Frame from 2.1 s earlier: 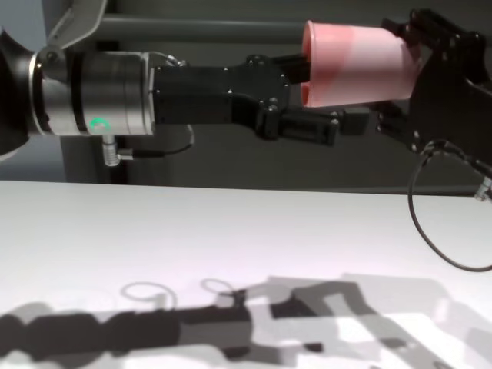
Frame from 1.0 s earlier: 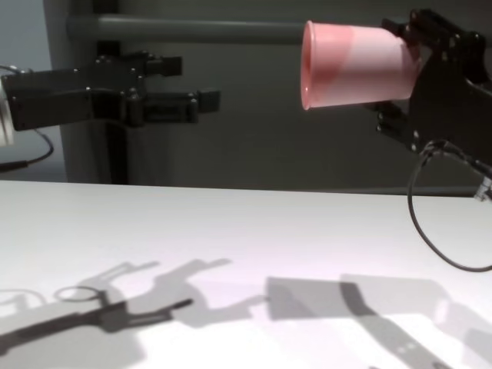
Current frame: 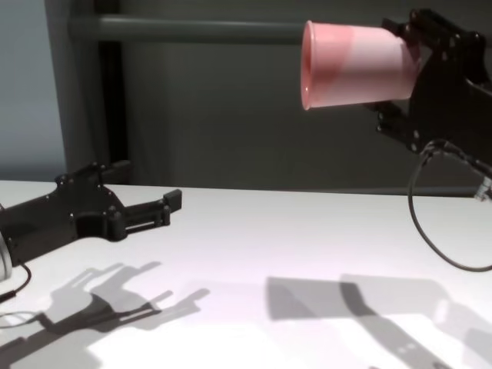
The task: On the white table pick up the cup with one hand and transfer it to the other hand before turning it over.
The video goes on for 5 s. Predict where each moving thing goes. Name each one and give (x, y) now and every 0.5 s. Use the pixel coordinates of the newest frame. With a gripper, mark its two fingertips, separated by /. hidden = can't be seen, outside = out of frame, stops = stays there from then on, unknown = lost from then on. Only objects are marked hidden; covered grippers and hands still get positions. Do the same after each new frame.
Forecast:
pink plastic cup: (360, 65) (360, 65) (372, 68) (402, 75) (432, 81) (415, 75) (390, 100) (365, 126) (341, 152) (332, 198) (324, 239)
robot's left gripper: (127, 182)/(173, 209) (122, 199)/(169, 225) stops
robot's right gripper: (379, 51)/(361, 114) (379, 51)/(361, 114) (387, 53)/(370, 116) (418, 62)/(409, 123) (436, 56)/(440, 113) (411, 47)/(433, 95) (369, 59)/(406, 93) (331, 94)/(377, 110) (311, 143)/(360, 148) (300, 190)/(348, 191) (292, 232)/(339, 229)

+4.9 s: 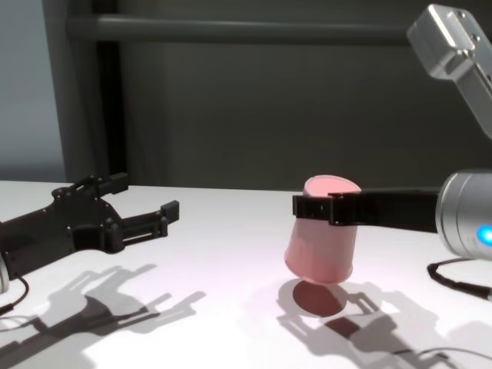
pink plastic cup: (323, 231) (327, 269) (330, 273) stops
robot's right gripper: (293, 225)/(340, 223) (293, 256)/(340, 251) (296, 266)/(343, 261) (296, 268)/(345, 263) (292, 270)/(350, 263) (290, 268)/(351, 262) (291, 260)/(352, 254) (292, 226)/(354, 220) (304, 171)/(366, 169) (357, 151)/(420, 153) (401, 176)/(465, 180)

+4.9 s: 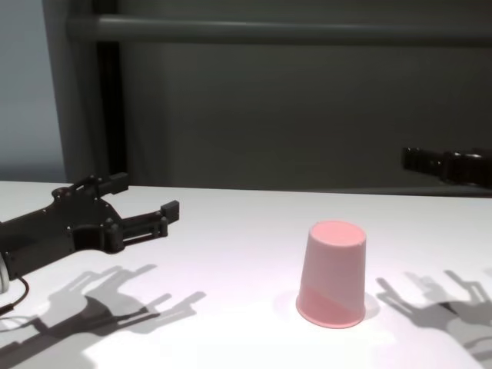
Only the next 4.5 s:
robot's right gripper: (396, 171)/(459, 174) (407, 186)/(471, 190) (405, 184)/(469, 188) stops

